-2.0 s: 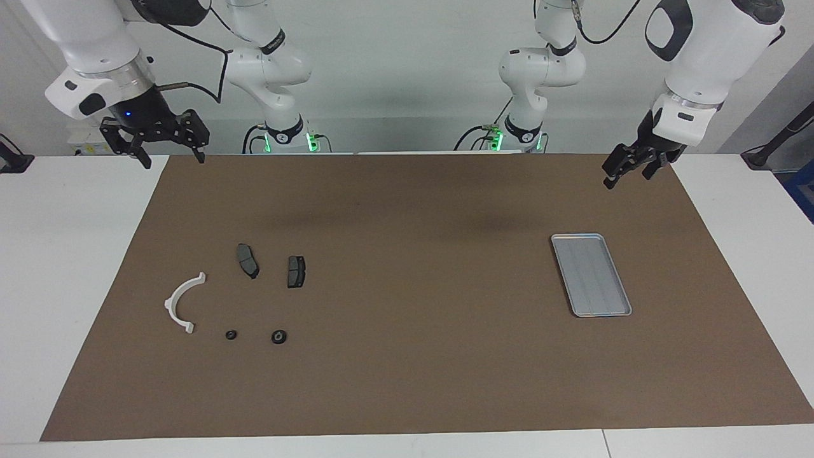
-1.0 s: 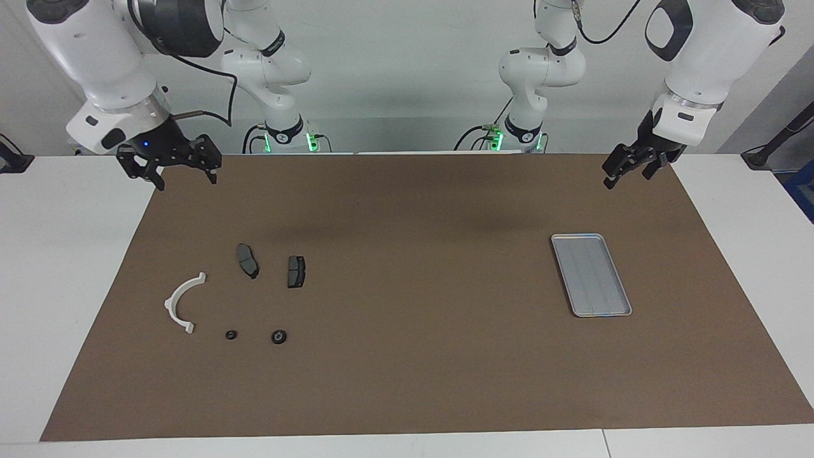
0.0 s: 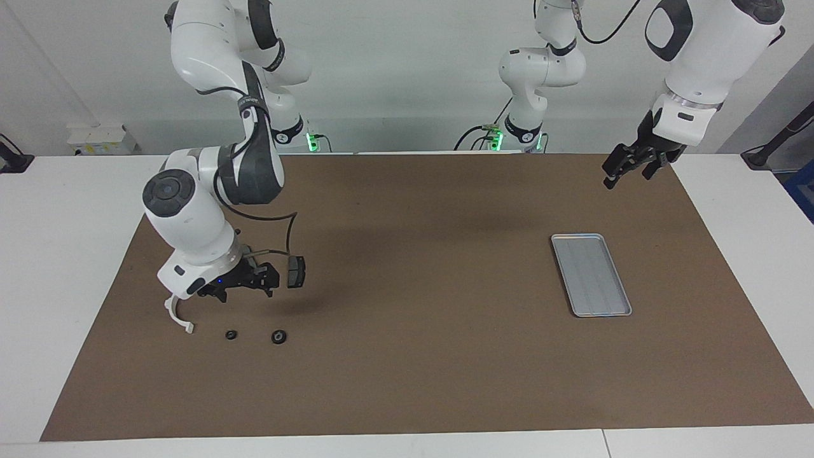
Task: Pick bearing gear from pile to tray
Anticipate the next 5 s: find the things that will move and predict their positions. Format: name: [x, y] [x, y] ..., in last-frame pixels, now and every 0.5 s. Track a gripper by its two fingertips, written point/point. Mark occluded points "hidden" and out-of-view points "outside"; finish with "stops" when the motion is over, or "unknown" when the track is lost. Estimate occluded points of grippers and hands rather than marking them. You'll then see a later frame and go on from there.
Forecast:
larger black bearing gear: [279, 336] [279, 336] [279, 336] [279, 336] [279, 336] [279, 336] [279, 336] [283, 333] [316, 319] [379, 297] [441, 271]
robot's right gripper: [226, 298]/[268, 293] [244, 326]/[283, 323] [261, 337]/[300, 334] [259, 344]/[297, 341] [263, 345]/[294, 343] [264, 342]/[295, 340] [268, 337]/[289, 336] [273, 336]/[287, 335] [303, 322]/[317, 322] [372, 295]/[386, 299] [437, 269]/[448, 275]

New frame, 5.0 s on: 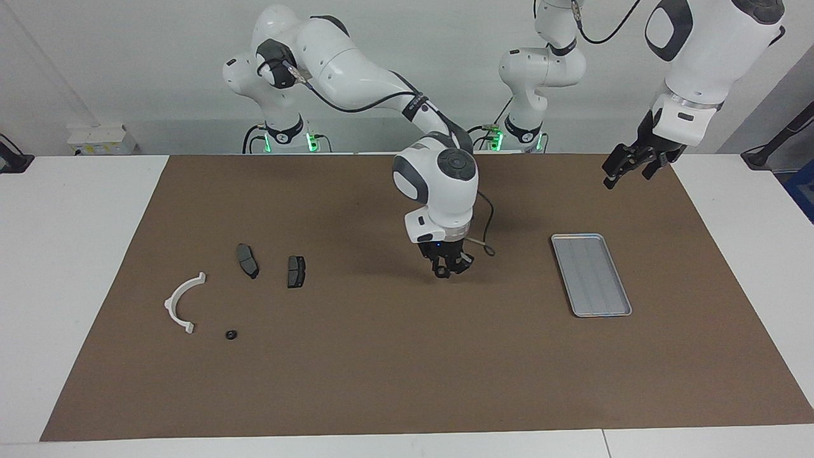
robot's left gripper: [611, 185]/[647, 176] [611, 185]/[647, 176] [611, 185]/[647, 176] [611, 185]/[647, 176] [610, 185]/[645, 175] [546, 207]/[578, 195] [474, 259]/[505, 245] [455, 278]/[483, 264] [444, 274]/[471, 260] [445, 275]/[468, 262] [452, 273]/[462, 268]
robot's right gripper: [437, 269]/[448, 275] [454, 265]/[464, 272] [452, 265]/[465, 273] [395, 267]/[428, 284] [316, 294]/[354, 305] [237, 318]/[280, 316] [220, 334]/[263, 327] [210, 348]/[252, 339] [211, 348]/[252, 339] [211, 343]/[251, 334] [214, 342]/[248, 335]

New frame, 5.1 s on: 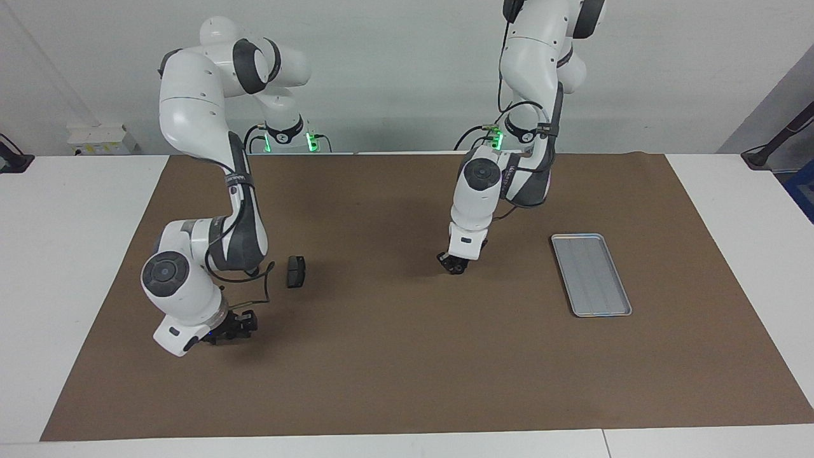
larger black bearing gear: [457, 267] [483, 266] [560, 253] [590, 254] [585, 256] stops
smaller black bearing gear: [230, 335] [230, 335] [228, 335] [230, 331] [263, 315] [347, 293] [426, 272] [447, 272] [457, 276] stops
robot's left gripper: [452, 273]/[462, 268] [479, 270]/[490, 265] [565, 255]/[577, 252] [588, 256]/[600, 255] [579, 256]/[591, 256] [577, 256]/[588, 255] [575, 257]/[588, 256] [576, 258]/[608, 255] [585, 260]/[618, 256] stops
robot's right gripper: [215, 341]/[247, 334] [222, 336]/[244, 332] [223, 331]/[233, 329] [222, 328]/[230, 326] [251, 310]/[260, 308] [333, 290]/[342, 291] [426, 265]/[434, 269] [453, 264]/[460, 268] [456, 272]/[462, 276] [457, 274]/[463, 278] [441, 269]/[467, 286]

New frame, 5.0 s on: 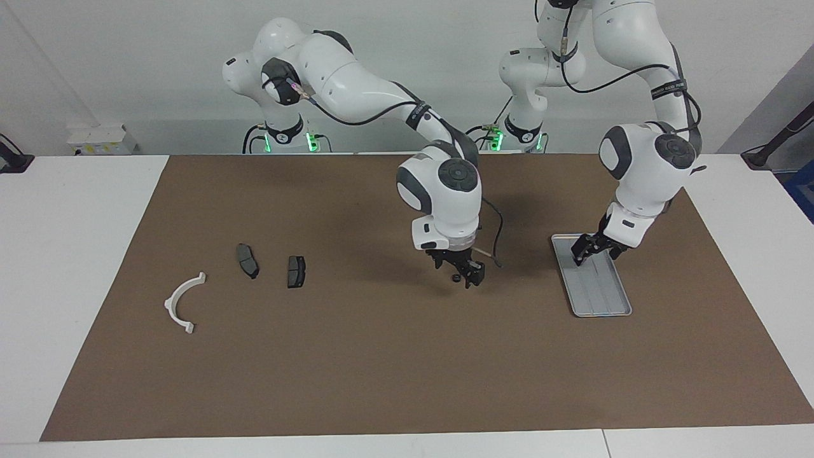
smaller black bearing gear: [455, 277] [455, 277] [455, 277] [455, 277] [455, 277] [455, 277] [507, 270] [576, 270] [597, 277] [591, 285] [590, 285]
robot's left gripper: [581, 263]/[612, 257] [511, 269]/[541, 258] [448, 286]/[477, 272] [446, 287]/[472, 274] [446, 285]/[466, 275] [453, 282]/[460, 279] [486, 278]/[493, 274] [593, 266]/[601, 263] [591, 285]/[599, 283] stops
robot's right gripper: [441, 268]/[467, 286] [360, 243]/[402, 253] [253, 201]/[303, 203] [175, 178]/[227, 177] [156, 170]/[206, 170] [160, 180]/[208, 180] stops

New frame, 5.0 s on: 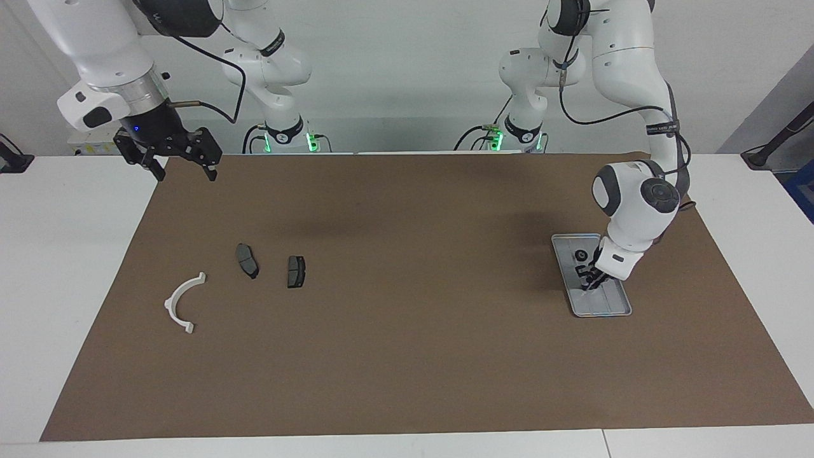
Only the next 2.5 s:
robot's left gripper: [587, 288]/[596, 286] [597, 268]/[629, 261] [617, 197]/[652, 191] [615, 191]/[650, 184] stops

